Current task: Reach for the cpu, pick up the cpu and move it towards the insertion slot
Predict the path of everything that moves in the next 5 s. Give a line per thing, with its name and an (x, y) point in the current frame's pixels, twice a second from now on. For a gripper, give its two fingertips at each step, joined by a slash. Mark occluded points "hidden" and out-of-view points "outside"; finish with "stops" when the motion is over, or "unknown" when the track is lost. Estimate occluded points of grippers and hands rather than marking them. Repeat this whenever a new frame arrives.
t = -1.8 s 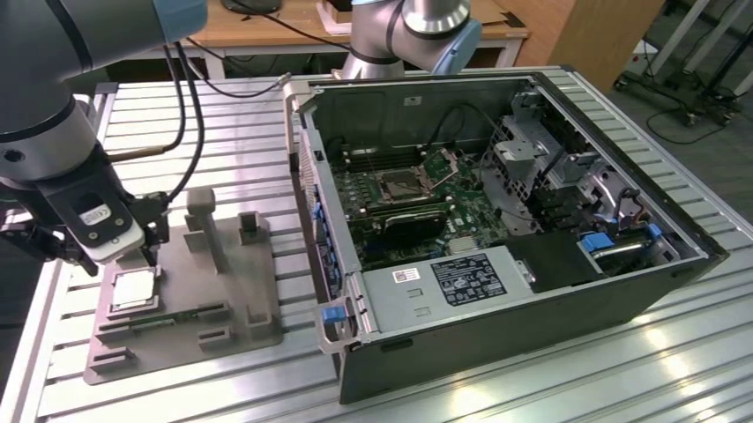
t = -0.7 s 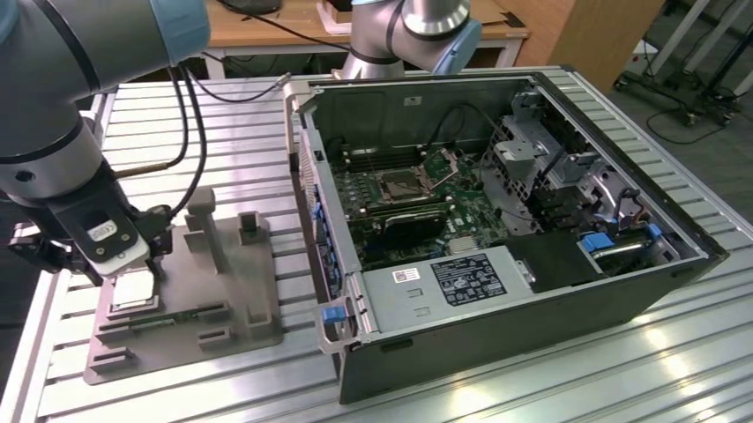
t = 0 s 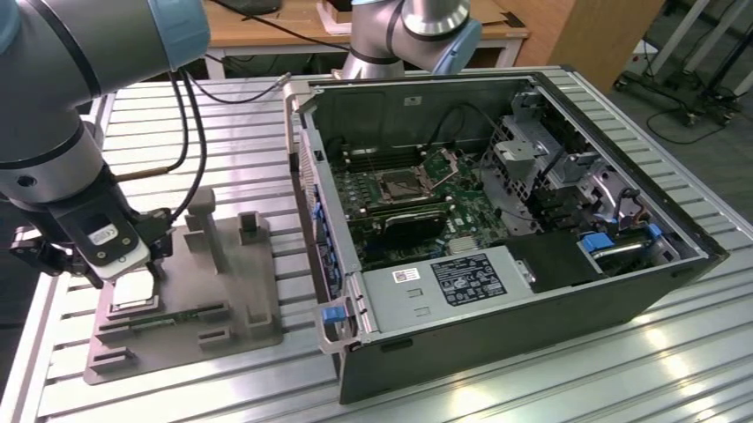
gripper: (154, 270)/(102, 279) (155, 270)/(102, 279) (156, 270)/(100, 279) (158, 271)/(100, 281) (160, 273)/(102, 284) (161, 276)/(104, 286) (162, 279)/(106, 289) stops

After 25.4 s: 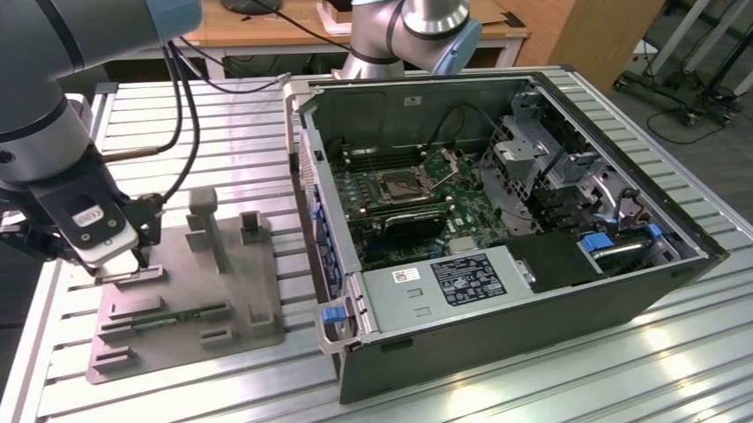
silver square CPU: (118, 262) (116, 261) (115, 260) (115, 258) (113, 256) (112, 255) (111, 254) (110, 252) stops
gripper: (142, 259)/(99, 266) (141, 257)/(97, 265) (141, 256)/(96, 263) (140, 255)/(96, 262) (139, 254)/(95, 261) (138, 252)/(94, 259) (138, 251)/(93, 258) (137, 249)/(92, 256) stops

